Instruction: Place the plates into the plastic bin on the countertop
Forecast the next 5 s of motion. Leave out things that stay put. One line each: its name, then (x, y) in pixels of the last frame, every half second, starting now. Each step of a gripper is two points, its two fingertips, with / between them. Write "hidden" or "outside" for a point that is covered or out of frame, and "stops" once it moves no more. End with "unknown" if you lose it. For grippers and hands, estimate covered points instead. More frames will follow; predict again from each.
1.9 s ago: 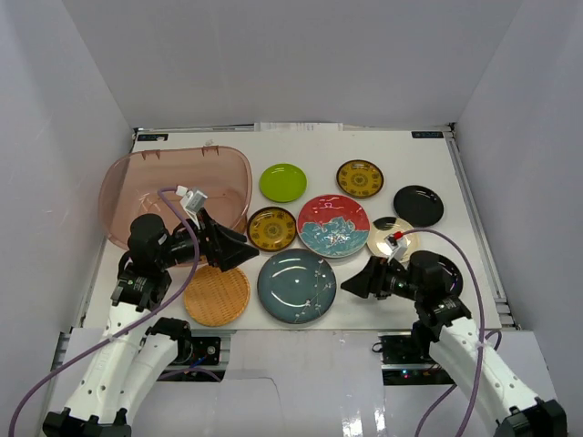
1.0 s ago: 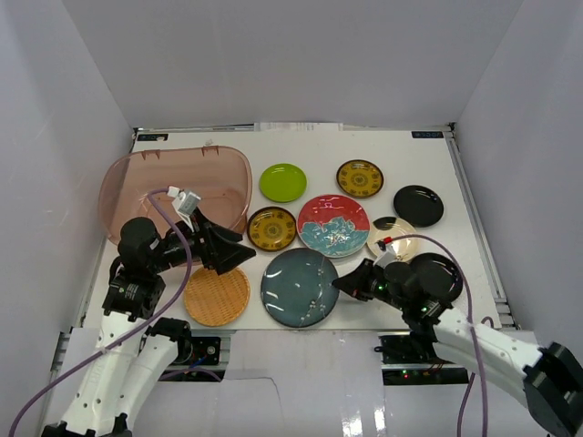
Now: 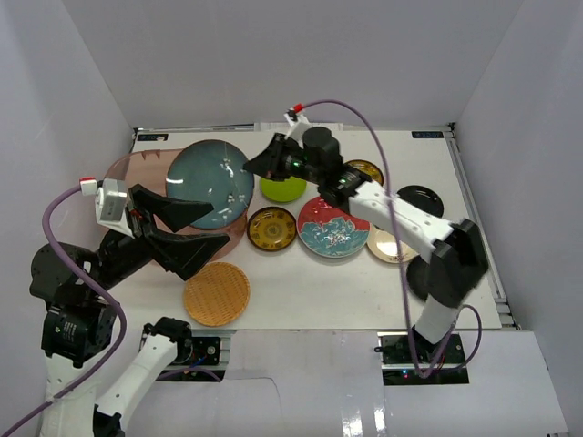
dark teal plate: (210, 184) (192, 203) (185, 214) stops
woven orange plate: (216, 294) (216, 294) (216, 294) (216, 294) (215, 294) (243, 285) (212, 189) (191, 190) (185, 216) stops
robot's left gripper: (213, 203)/(228, 231) (219, 204)/(237, 225) (218, 201)/(238, 219) (193, 202)/(219, 219) (207, 230)/(231, 242) (203, 217)/(228, 228) (197, 201)/(220, 215) (195, 201)/(217, 217) (205, 204)/(225, 216) (232, 220)/(250, 223) (229, 228)/(249, 236)
robot's right gripper: (244, 166)/(244, 166) (203, 186)/(203, 186) (188, 187)/(209, 184) (243, 220)/(250, 217) (241, 293)/(252, 292) (274, 288)/(275, 288) (249, 174)/(249, 174) (200, 185)/(201, 185) (194, 187)/(216, 185) (319, 246)/(326, 246) (347, 259)/(359, 269)

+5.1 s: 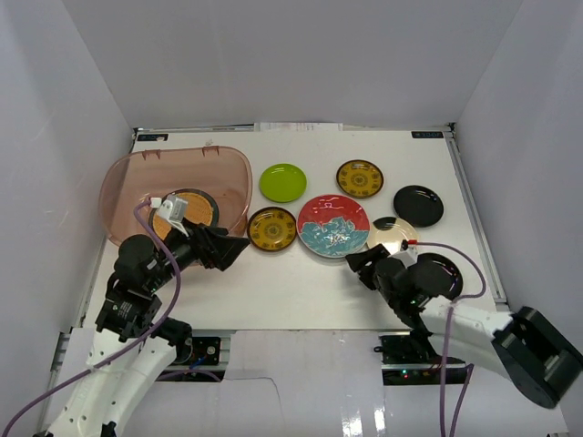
red and teal floral plate: (333, 226) (329, 226) (270, 186) (179, 171) (180, 198) (181, 212) stops
yellow patterned plate: (271, 229) (271, 228) (272, 229) (272, 229) (272, 229) (272, 229) (272, 229) (272, 229) (277, 228) (293, 223) (275, 190)
robot's left gripper: (228, 229)/(248, 238) (221, 232)/(244, 242) (207, 205)/(229, 223) (195, 199)/(217, 221) (199, 200)/(221, 219) (203, 198)/(227, 206) (254, 223)/(268, 219) (260, 271)/(277, 259) (265, 255)/(276, 241) (278, 241)/(278, 241) (253, 212)/(253, 212)
robot's right gripper: (348, 256)/(357, 266) (347, 244)/(347, 244) (318, 203)/(319, 203) (207, 171)/(207, 171) (199, 204)/(201, 204) (192, 187)/(217, 187) (348, 207)/(350, 208) (366, 237)/(371, 238) (352, 243)/(357, 244) (339, 230)/(349, 231) (337, 174)/(351, 177)

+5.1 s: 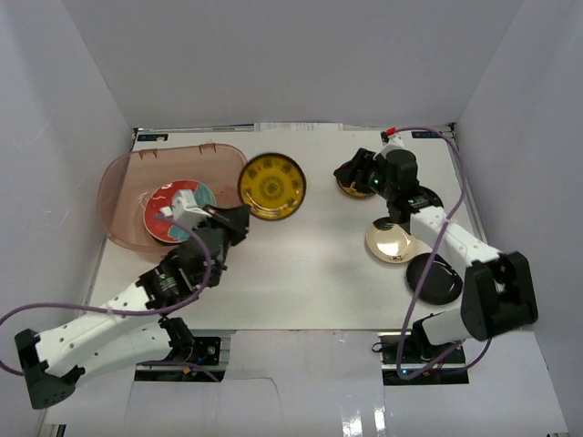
yellow patterned plate: (272, 187) (180, 169) (185, 201) (183, 214) (182, 215) (182, 215) hidden hidden hidden hidden hidden
lime green plate: hidden (282, 183) (284, 176) (291, 136) (200, 173) (185, 210) (181, 212) stops
cream plate with dark patch: (392, 240) (392, 240) (392, 240) (392, 240) (392, 240) (392, 240) (392, 240) (393, 240) (380, 239) (327, 217) (217, 162)
robot's left gripper: (246, 204)/(246, 204) (162, 183)/(162, 183) (166, 217)/(166, 216) (164, 223)/(177, 201) (169, 156)/(189, 145) (201, 170)/(217, 166) (315, 216)/(335, 217) (349, 246)/(371, 247) (372, 234)/(372, 234) (318, 199)/(318, 199) (181, 177)/(181, 177)
robot's right gripper: (335, 172)/(349, 175) (298, 182)/(312, 187) (303, 185)/(303, 185) (320, 144)/(320, 144) (224, 165)/(224, 165) (194, 192)/(212, 189) (380, 161)/(380, 161) (421, 213)/(423, 215) (417, 214)/(424, 219) (433, 220)/(440, 233) (432, 219)/(433, 221)

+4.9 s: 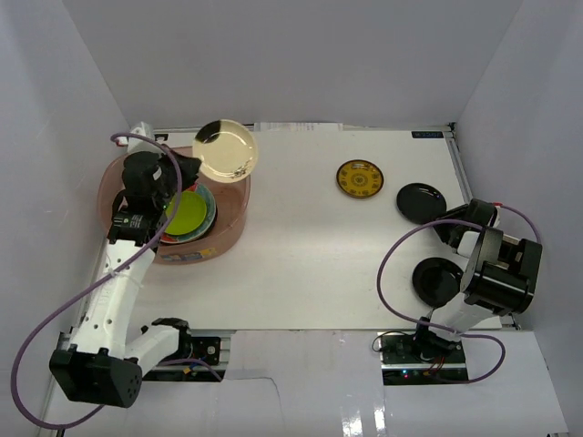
cream plate with dark patch: (225, 151) (191, 198) (180, 211) stops
black plate: (421, 203) (409, 168) (288, 161) (200, 189) (180, 207) stops
yellow patterned plate: (360, 178) (360, 178) (360, 178) (360, 178) (360, 178) (360, 178) (360, 178) (362, 180) (350, 186) (310, 127) (275, 139)
robot's left gripper: (197, 160)/(197, 160) (162, 214)/(162, 214) (145, 221)/(164, 198) (168, 172)/(189, 164) (215, 187)/(230, 183) (322, 208)/(347, 206) (332, 194)/(350, 188) (339, 182)/(340, 181) (328, 185)/(328, 185) (276, 122)/(276, 122) (241, 146)/(241, 146)
robot's right gripper: (432, 217)/(435, 225) (437, 192)/(437, 192) (307, 163)/(307, 163) (212, 184)/(212, 184) (234, 178)/(245, 177) (404, 211)/(404, 211) (395, 229)/(396, 230) (384, 239)/(390, 240) (394, 250)/(410, 257) (417, 259)/(437, 271) (405, 273)/(406, 273)

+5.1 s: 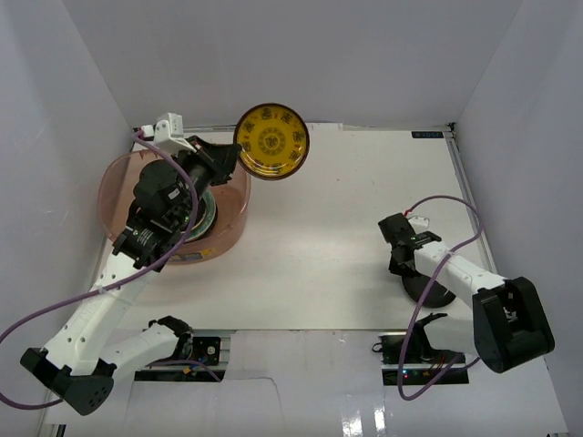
yellow patterned plate: (271, 141) (235, 138) (164, 179) (176, 208) stops
black plate: (430, 282) (361, 255) (346, 257) (346, 257) (344, 256) (334, 205) (247, 178) (165, 180) (181, 200) (185, 204) (185, 204)
robot's left gripper: (238, 145)/(238, 145) (203, 145)/(203, 145) (140, 188)/(140, 188) (157, 224)/(157, 224) (146, 215)/(162, 192) (202, 200)/(221, 197) (208, 178)/(227, 196) (185, 172)/(212, 188) (188, 179)/(214, 185) (180, 180)/(207, 183) (234, 235)/(247, 249)
robot's right gripper: (403, 273)/(404, 273) (336, 257)/(336, 256) (313, 274)/(338, 260) (362, 251)/(388, 256) (361, 259)/(368, 264) (365, 221)/(365, 221) (277, 173)/(277, 173) (189, 175)/(189, 175) (190, 189)/(206, 188) (242, 197)/(262, 184) (343, 255)/(363, 241)

